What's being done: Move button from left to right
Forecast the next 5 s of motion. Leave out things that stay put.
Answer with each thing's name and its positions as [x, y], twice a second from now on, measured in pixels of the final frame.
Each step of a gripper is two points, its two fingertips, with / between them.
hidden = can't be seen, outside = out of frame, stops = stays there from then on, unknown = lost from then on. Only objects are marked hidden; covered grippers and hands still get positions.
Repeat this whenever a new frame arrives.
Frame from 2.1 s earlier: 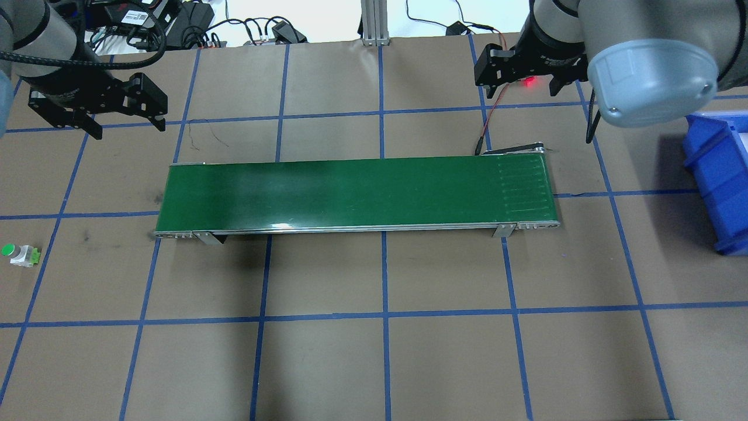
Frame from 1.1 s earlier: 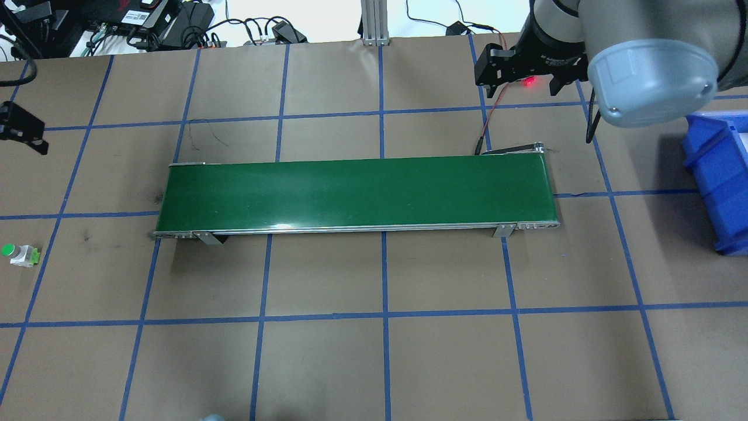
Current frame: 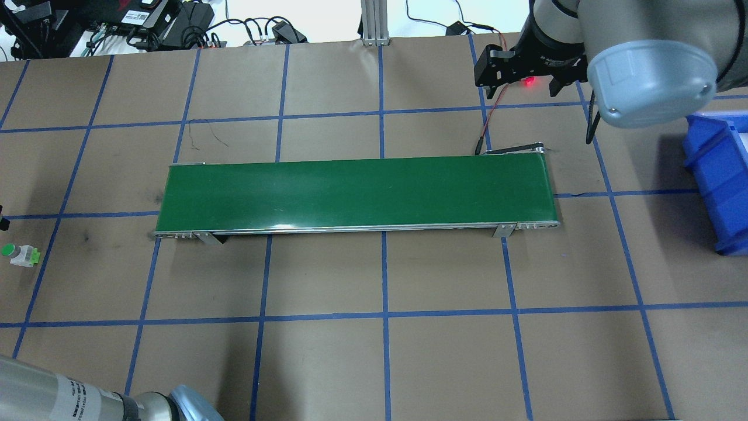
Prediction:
green push button with white body: [21, 254] [21, 254] [21, 254] [21, 254] [16, 242] [31, 205] [91, 177] [151, 167] [168, 174] [177, 183] [199, 182]
robot's left gripper: outside outside/[20, 234] [5, 252]/[37, 244] [26, 252]/[26, 252] [20, 245]/[20, 245] [31, 204]/[31, 204] [106, 168]/[106, 168] [157, 165]/[157, 165] [175, 174]/[175, 174] [171, 184]/[188, 182] [174, 180]/[215, 172]

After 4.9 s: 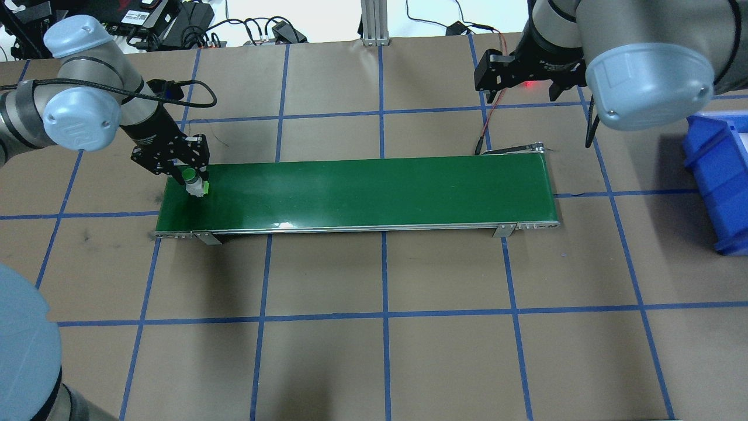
green push button with white body: [195, 182] [221, 181] [252, 180] [282, 180] [312, 179] [341, 178] [371, 177] [400, 176] [430, 175] [454, 172] [476, 155]
robot's left gripper: [169, 181]/[211, 174] [189, 169]/[232, 160] [147, 151]/[197, 139] [80, 115]/[141, 108] [63, 114]/[126, 107] [56, 117]/[120, 110] [47, 113]/[112, 109] [31, 117]/[97, 114] stops
robot's right gripper: [491, 97]/[550, 96] [491, 98]/[550, 97] [485, 94]/[544, 94] [477, 82]/[535, 83] [439, 87]/[488, 93] [423, 111]/[466, 119] [407, 129]/[447, 143] [403, 157]/[443, 173] [419, 176]/[428, 179] [446, 182]/[446, 182] [468, 167]/[468, 167]

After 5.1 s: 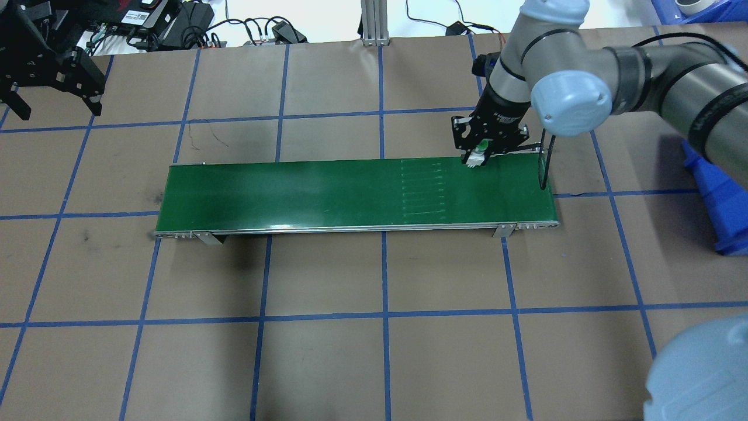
green push button with white body: [478, 153] [585, 98] [740, 113] hidden hidden hidden hidden hidden hidden hidden hidden
robot's left gripper: [30, 115]/[97, 112] [27, 114]/[94, 111] [26, 113]/[93, 110] [25, 112]/[93, 109] [30, 112]/[98, 108] [66, 108]/[129, 101] [109, 104]/[171, 95] [122, 103]/[184, 95] stops
robot's right gripper: [472, 162]/[472, 162] [576, 108]/[576, 108] [737, 120]/[737, 120] outside outside outside outside outside outside outside [703, 99]/outside

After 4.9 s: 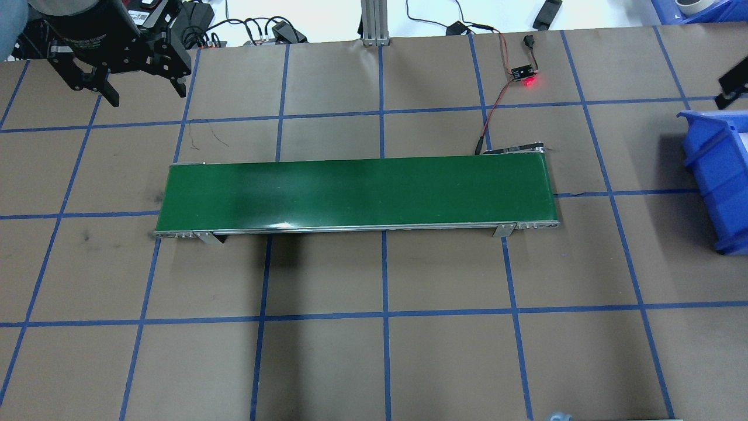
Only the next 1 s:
robot's right gripper: [726, 106]/outside [556, 88]/[617, 79] [500, 98]/[563, 91]

